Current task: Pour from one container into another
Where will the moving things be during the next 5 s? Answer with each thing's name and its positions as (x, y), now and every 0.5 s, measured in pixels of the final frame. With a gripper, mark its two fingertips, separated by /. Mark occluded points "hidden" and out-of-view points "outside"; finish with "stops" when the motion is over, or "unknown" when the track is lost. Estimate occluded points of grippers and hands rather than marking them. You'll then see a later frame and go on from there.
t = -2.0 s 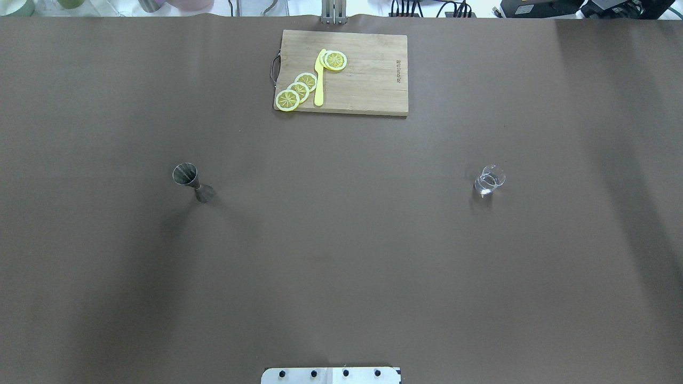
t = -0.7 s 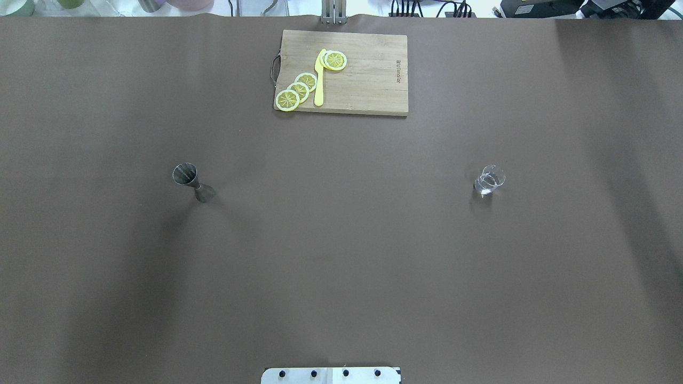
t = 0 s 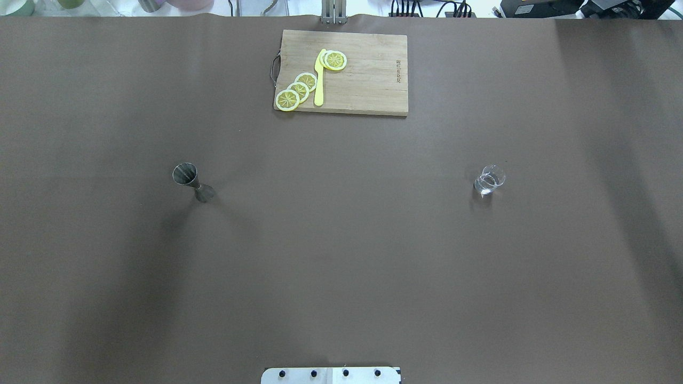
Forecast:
robot's left gripper: outside outside outside outside outside outside outside outside/(6, 128) outside/(16, 124) (1, 96)/(15, 133) (59, 113)/(64, 152)
robot's right gripper: outside outside outside outside outside (673, 138)/outside (645, 148)/(675, 125) (624, 153)/(650, 127) (598, 159)/(623, 133) (601, 150)/(618, 118) (599, 154)/(607, 118)

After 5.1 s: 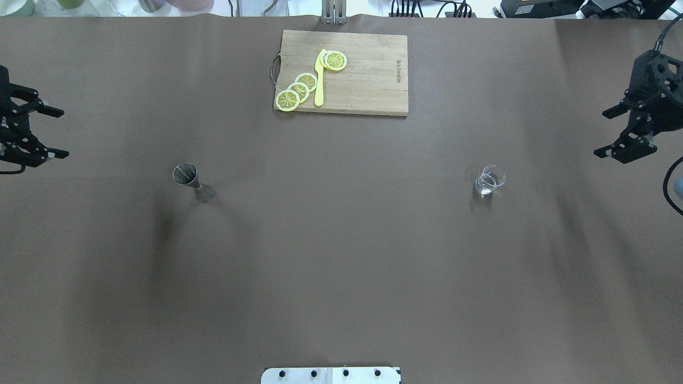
robot's left gripper: (63, 116)/(67, 154) (101, 132)/(101, 168) (157, 150)/(156, 183) (168, 163)/(165, 195) (167, 161)/(167, 193) (178, 161)/(182, 193) (182, 180)/(188, 210) (179, 174)/(188, 204) (187, 175)/(196, 203) (193, 174)/(202, 201) (197, 172)/(206, 199)
robot's right gripper: (597, 154)/(605, 118) (578, 149)/(581, 113) (563, 155)/(565, 120) (546, 173)/(544, 137) (535, 185)/(530, 149) (525, 190)/(519, 153) (510, 189)/(506, 153) (503, 200)/(500, 163) (497, 197)/(495, 161) (487, 193)/(486, 157) (484, 198)/(482, 162)

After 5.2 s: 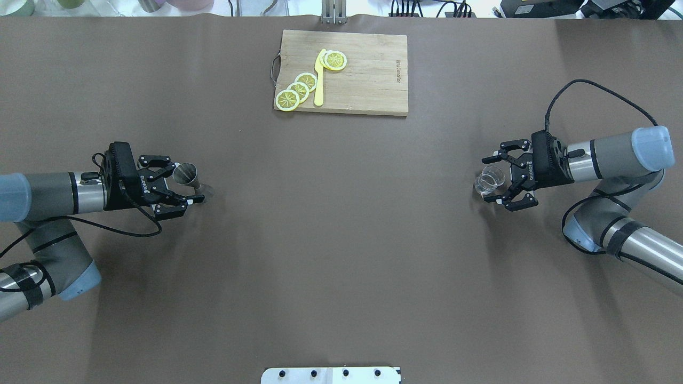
small clear glass measuring cup: (489, 182) (489, 182) (489, 182) (489, 182) (489, 182) (489, 182) (490, 184) (498, 175) (511, 158) (525, 141) (539, 120)
robot's left gripper: (196, 170)/(205, 197) (197, 174)/(209, 202) (182, 177)/(196, 206) (177, 176)/(195, 205) (178, 183)/(198, 211) (151, 202)/(172, 233) (148, 193)/(178, 220) (162, 198)/(196, 219) (166, 209)/(201, 226) (156, 199)/(193, 211) (168, 193)/(205, 202)
robot's right gripper: (484, 198)/(482, 163) (484, 199)/(482, 166) (484, 199)/(482, 169) (484, 200)/(483, 170) (483, 201)/(481, 171) (481, 201)/(479, 173) (479, 197)/(478, 179) (485, 190)/(484, 172) (498, 175)/(497, 156) (513, 154)/(512, 136) (525, 137)/(524, 119)

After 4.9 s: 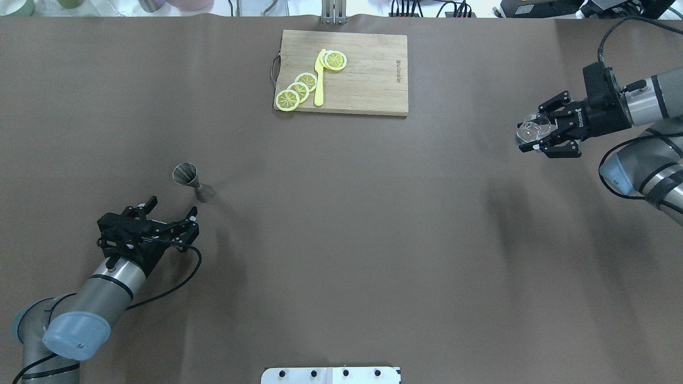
small clear glass measuring cup: (535, 129) (547, 104) (541, 109) (543, 109) (544, 88) (536, 72) (517, 82) (500, 99) (503, 96) (511, 89) (513, 91)
robot's left gripper: (166, 195)/(204, 204) (169, 175)/(206, 182) (180, 168)/(216, 174) (182, 169)/(216, 176) (189, 174)/(218, 180) (191, 179)/(215, 184) (186, 181)/(201, 184) (180, 179)/(200, 183) (180, 178)/(201, 182) (183, 176)/(201, 180) (187, 166)/(196, 168)
robot's right gripper: (524, 139)/(523, 121) (532, 122)/(532, 104) (524, 126)/(526, 108) (526, 130)/(528, 112) (530, 110)/(534, 91) (519, 94)/(524, 74) (498, 107)/(502, 84) (479, 129)/(482, 105) (481, 127)/(484, 104) (492, 115)/(496, 91) (493, 125)/(496, 100)

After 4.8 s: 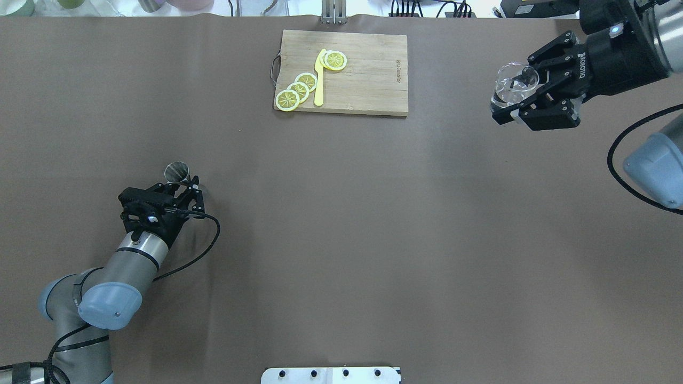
steel jigger: (185, 180) (197, 163) (250, 135) (278, 119) (282, 118) (285, 118) (281, 129) (277, 137) (271, 150) (268, 155) (276, 154)
small clear glass measuring cup: (515, 86) (508, 95) (488, 97) (499, 84) (497, 68) (484, 64) (464, 77) (443, 82) (403, 85) (376, 83) (351, 91)
robot's left gripper: (183, 171)/(195, 174) (207, 156)/(216, 158) (247, 133)/(256, 135) (277, 116)/(287, 120) (282, 111)/(292, 115) (285, 116)/(295, 119) (286, 126)/(296, 129) (280, 139)/(289, 141) (273, 150)/(283, 152) stops
robot's right gripper: (495, 119)/(499, 94) (480, 130)/(483, 105) (468, 129)/(470, 102) (482, 115)/(482, 85) (486, 94)/(486, 64) (476, 94)/(477, 64) (456, 102)/(457, 74) (446, 116)/(446, 88) (408, 118)/(407, 91) (377, 110)/(377, 83) (353, 113)/(352, 86)

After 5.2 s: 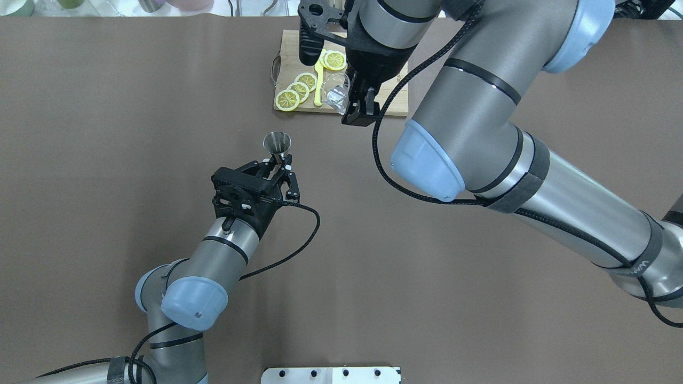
steel jigger: (280, 154) (287, 156) (289, 157) (291, 159) (292, 160) (292, 162) stops
small clear glass measuring cup: (340, 95) (323, 108) (320, 114) (317, 120) (320, 130) (322, 139) (318, 137) (314, 136) (314, 138) (311, 143) (310, 148)
robot's left gripper: (281, 153)/(290, 156) (289, 156)/(299, 159) (291, 158)/(300, 162) (292, 159)/(302, 163) (293, 160)/(302, 164) (294, 164)/(303, 167) stops
robot's right gripper: (347, 121)/(347, 95) (330, 132)/(330, 107) (326, 131)/(326, 107) (328, 145)/(327, 120) (332, 160)/(330, 135) (335, 164)/(334, 139) (332, 161)/(330, 136) (327, 158)/(325, 134) (330, 159)/(328, 135) (326, 167)/(324, 143) (332, 170)/(329, 146)

